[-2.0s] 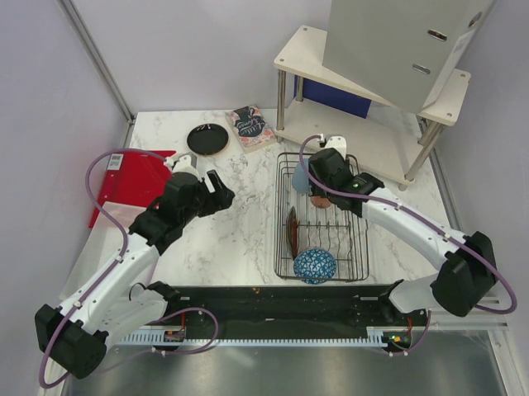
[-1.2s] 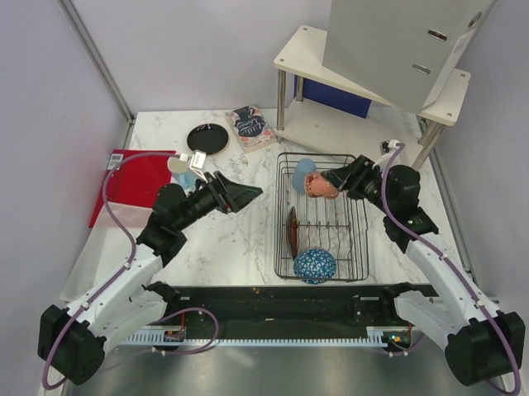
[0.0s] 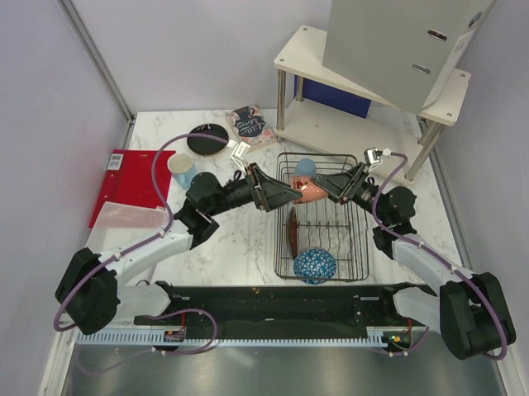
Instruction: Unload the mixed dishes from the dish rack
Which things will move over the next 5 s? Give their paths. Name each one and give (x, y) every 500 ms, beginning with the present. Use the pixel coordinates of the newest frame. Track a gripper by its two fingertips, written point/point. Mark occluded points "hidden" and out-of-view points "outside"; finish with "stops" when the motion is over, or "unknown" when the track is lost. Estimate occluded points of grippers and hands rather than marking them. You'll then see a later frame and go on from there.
pink mug: (309, 189) (307, 192) (290, 187) (240, 180) (205, 181) (215, 173) (210, 173) (205, 175) (206, 175) (206, 175) hidden
robot's left gripper: (296, 189)/(302, 194) (304, 197)/(304, 197) (295, 197)/(295, 197) (231, 157)/(231, 157) (216, 193)/(216, 193) (227, 171)/(227, 171) (221, 176)/(221, 176) (216, 174)/(219, 174) (208, 164)/(228, 159) (249, 154)/(272, 154) (241, 187)/(270, 191)
robot's right gripper: (312, 178)/(311, 181) (310, 180)/(309, 183) (310, 176)/(316, 179) (338, 172)/(361, 182) (340, 183)/(364, 193) (339, 186)/(362, 195) (338, 188)/(362, 197) (338, 189)/(362, 198) (338, 189)/(362, 198) (329, 192)/(354, 199) (305, 167)/(332, 169)

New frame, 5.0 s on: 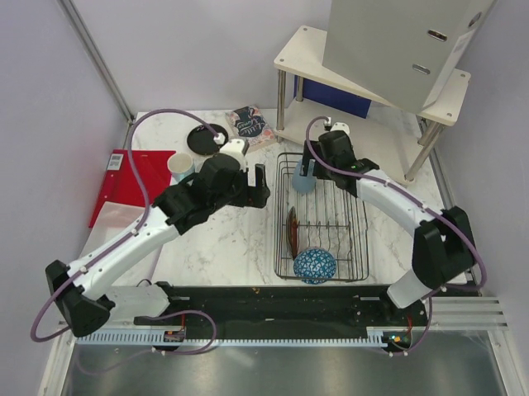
plain blue cup: (304, 176) (304, 175) (305, 174) (306, 170) (308, 187) (300, 186) (297, 192) (293, 198) (278, 193) (228, 203) (187, 215)
robot's left gripper: (240, 188)/(268, 192) (232, 203)/(260, 207) (234, 204)/(261, 208) (235, 202)/(263, 204) (265, 198)/(282, 204) (278, 203)/(287, 210) (278, 200)/(286, 207) (286, 205)/(287, 207) (279, 204)/(279, 204) (226, 188)/(226, 188) (200, 219)/(200, 219)
robot's right gripper: (304, 167)/(331, 170) (294, 167)/(320, 168) (296, 173)/(318, 173) (306, 157)/(329, 159) (301, 188)/(313, 190) (298, 183)/(301, 184) (297, 190)/(296, 192) (291, 196)/(289, 198) (291, 186)/(303, 187) (313, 187)/(338, 192) (316, 193)/(341, 197)

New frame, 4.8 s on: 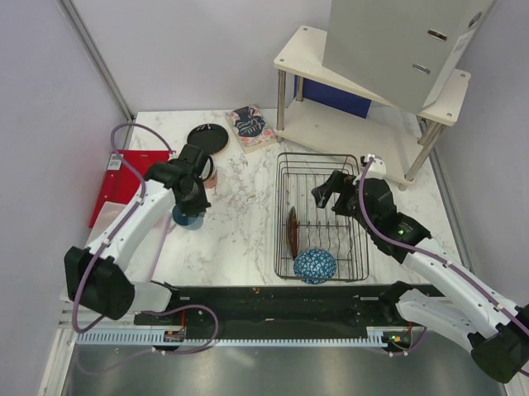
robot's left gripper: (202, 215)/(202, 215) (198, 212)/(198, 212) (198, 206)/(198, 206) (192, 205)/(204, 200) (186, 191)/(210, 181) (249, 198)/(273, 199) (275, 212)/(295, 217) (275, 220)/(289, 222) (280, 228)/(282, 228) (280, 228)/(281, 228) (283, 216)/(284, 217)
robot's right gripper: (314, 190)/(340, 195) (317, 197)/(342, 202) (314, 200)/(340, 204) (313, 201)/(338, 204) (312, 202)/(338, 205) (318, 201)/(345, 203) (329, 202)/(357, 205) stops

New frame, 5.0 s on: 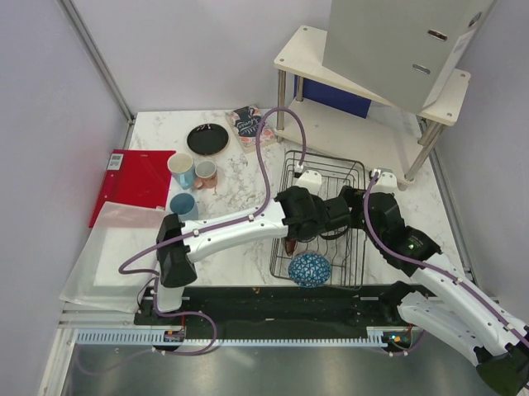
red floral plate: (291, 229) (290, 205) (285, 207) (283, 208) (285, 207) (286, 209) (286, 209) (284, 214) (257, 211) (227, 207) (231, 220)
robot's left gripper: (284, 219)/(284, 220) (278, 194)/(279, 194) (246, 198)/(246, 198) (261, 201)/(262, 201) (264, 200)/(264, 201) (266, 201)/(266, 201) (265, 201)/(266, 201) (244, 186)/(266, 189) (192, 169)/(219, 163) (182, 175)/(209, 167) (182, 179)/(209, 172)
robot's right gripper: (331, 204)/(359, 208) (333, 203)/(361, 206) (325, 197)/(350, 198) (312, 194)/(332, 194) (330, 187)/(347, 185) (301, 200)/(313, 196) (302, 201)/(305, 200) (304, 206)/(304, 206) (275, 201)/(275, 201) (240, 193)/(240, 193) (243, 207)/(243, 207)

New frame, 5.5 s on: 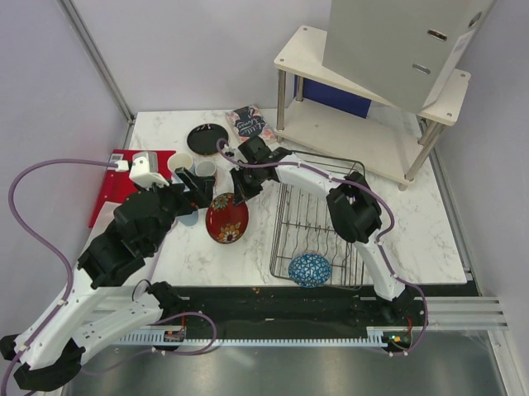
blue patterned bowl: (310, 270) (310, 270) (310, 270) (310, 269) (310, 269) (310, 269) (310, 269) (308, 267) (306, 263) (303, 257) (308, 242)
wire dish rack: (320, 219) (320, 219) (320, 219) (321, 219) (322, 219) (322, 219) (322, 219) (321, 218) (319, 215) (315, 211) (314, 209)
robot's left gripper: (186, 183)/(213, 177) (188, 184)/(215, 178) (189, 185)/(216, 179) (216, 188)/(244, 187) (265, 212)/(287, 234) (281, 227)/(296, 253) (295, 233)/(306, 259) (301, 248)/(304, 255) (300, 243)/(300, 243) (294, 239)/(294, 239) (296, 225)/(296, 225)
robot's right gripper: (237, 204)/(237, 204) (238, 205)/(244, 202) (252, 192)/(260, 189) (282, 150)/(293, 147) (329, 187)/(340, 185) (339, 196)/(350, 195) (340, 200)/(351, 199) (339, 203)/(350, 202) (341, 205)/(352, 204) (345, 208)/(355, 208) (345, 208)/(355, 209)

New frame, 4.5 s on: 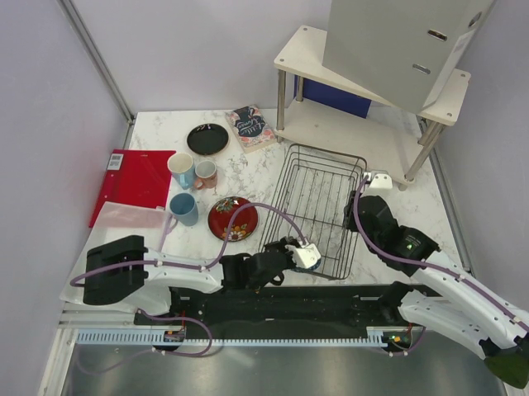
blue patterned bowl: (303, 257) (308, 241) (296, 177) (297, 175) (301, 192) (297, 192) (276, 179) (253, 191) (236, 204) (232, 214) (232, 215)
robot's left gripper: (294, 238)/(294, 238) (296, 224)/(296, 224) (284, 171)/(284, 171) (286, 183)/(286, 183) (286, 192)/(286, 192) (279, 190)/(280, 190) (211, 173)/(242, 166) (156, 194)/(186, 180) (160, 202)/(191, 190) (167, 202)/(197, 191) (168, 203)/(198, 192)
robot's right gripper: (345, 208)/(355, 209) (345, 208)/(355, 209) (359, 193)/(361, 193) (332, 181)/(343, 182) (313, 182)/(324, 182) (311, 186)/(312, 186) (290, 173)/(292, 173) (258, 188)/(260, 188) (243, 198)/(245, 198) (239, 207)/(240, 206) (238, 205)/(245, 201)

